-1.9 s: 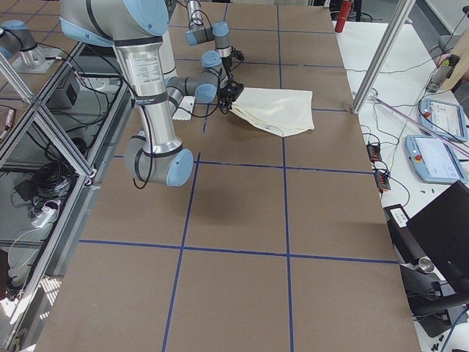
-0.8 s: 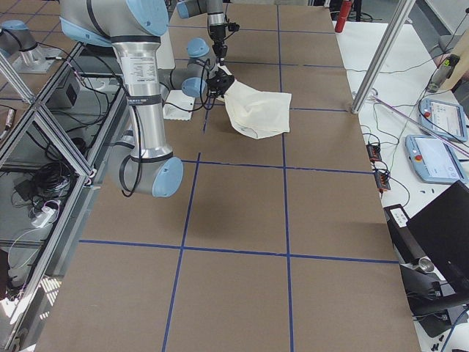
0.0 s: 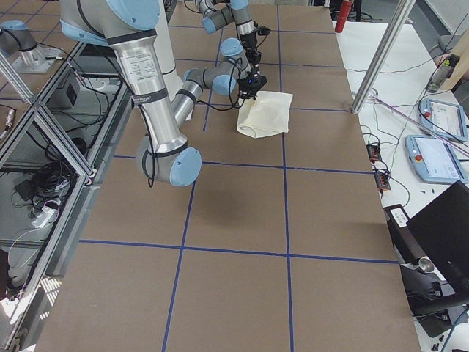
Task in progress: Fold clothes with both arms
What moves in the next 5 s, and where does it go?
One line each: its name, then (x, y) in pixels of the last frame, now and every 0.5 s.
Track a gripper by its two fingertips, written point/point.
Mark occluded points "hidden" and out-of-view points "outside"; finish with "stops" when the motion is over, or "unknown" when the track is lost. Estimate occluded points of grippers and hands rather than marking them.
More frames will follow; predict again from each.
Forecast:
cream cloth garment: (264, 113) (266, 114) (268, 115) (273, 118) (278, 121) stops
robot's left gripper: (257, 73)/(258, 73) (273, 81)/(274, 81) (288, 87)/(289, 87) (296, 81)/(299, 83) (293, 78)/(297, 80) (295, 86)/(298, 87) (297, 93)/(299, 95) (298, 96)/(300, 98) stops
robot's right gripper: (256, 99)/(256, 100) (269, 107)/(269, 107) (282, 118)/(282, 119) (288, 123)/(287, 123) (295, 124)/(295, 124) (297, 123)/(297, 124) stops

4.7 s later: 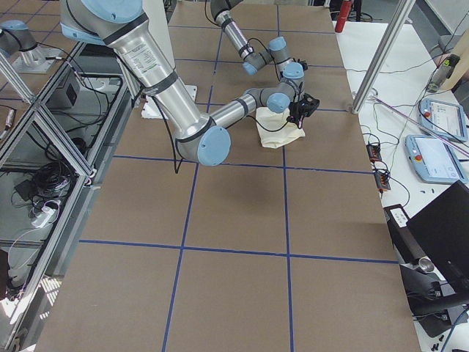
cream cloth garment: (280, 121) (282, 121) (283, 120) (285, 120) (287, 118) (289, 116) stops
robot's left gripper: (298, 102)/(298, 103) (298, 94)/(298, 94) (295, 90)/(295, 90) (295, 89)/(296, 89) (297, 88)/(297, 88) (299, 84)/(299, 84) (302, 72)/(304, 73) (299, 48)/(299, 50) (294, 20)/(292, 24) outside/(284, 3) outside
robot's right gripper: (298, 124)/(298, 124) (301, 124)/(301, 125) (305, 122)/(305, 122) (307, 122)/(306, 122) (314, 119)/(308, 127) (315, 113)/(307, 126) (317, 118)/(310, 132) (320, 144)/(315, 162) (314, 185)/(313, 208) (298, 198)/(299, 223) (275, 204)/(275, 229)

